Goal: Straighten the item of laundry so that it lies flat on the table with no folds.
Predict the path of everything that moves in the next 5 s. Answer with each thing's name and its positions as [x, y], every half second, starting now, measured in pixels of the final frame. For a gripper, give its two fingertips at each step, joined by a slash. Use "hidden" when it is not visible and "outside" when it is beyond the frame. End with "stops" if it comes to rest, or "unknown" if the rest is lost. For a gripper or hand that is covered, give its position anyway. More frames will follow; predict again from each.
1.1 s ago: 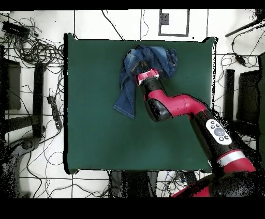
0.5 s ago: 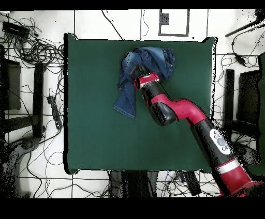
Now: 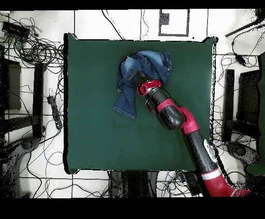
blue denim jeans: [140, 78] [136, 81] [136, 83] [136, 84] [136, 86] [135, 90] [135, 93] [136, 95] [136, 98] [137, 100] [137, 102]
robot gripper: [137, 73]/[140, 71] [132, 79]/[134, 77] [135, 82]/[137, 80] [138, 85]/[139, 83] [138, 89]/[140, 87] [141, 95]/[142, 93] [142, 98]/[143, 95] [142, 99]/[143, 97] [142, 102]/[142, 100] [142, 106]/[143, 104] [144, 108]/[144, 106]

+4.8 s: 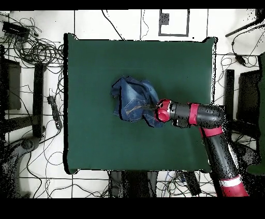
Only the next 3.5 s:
blue denim jeans: [137, 102] [138, 104] [140, 106] [142, 106] [143, 108] [144, 111] [150, 117] [156, 124]
robot gripper: [143, 107]/[143, 105] [145, 109]/[145, 107] [147, 112]/[147, 109] [149, 112]/[149, 110] [151, 114]/[151, 112] [154, 118]/[154, 116] [162, 127]/[163, 125] [171, 136]/[171, 133]

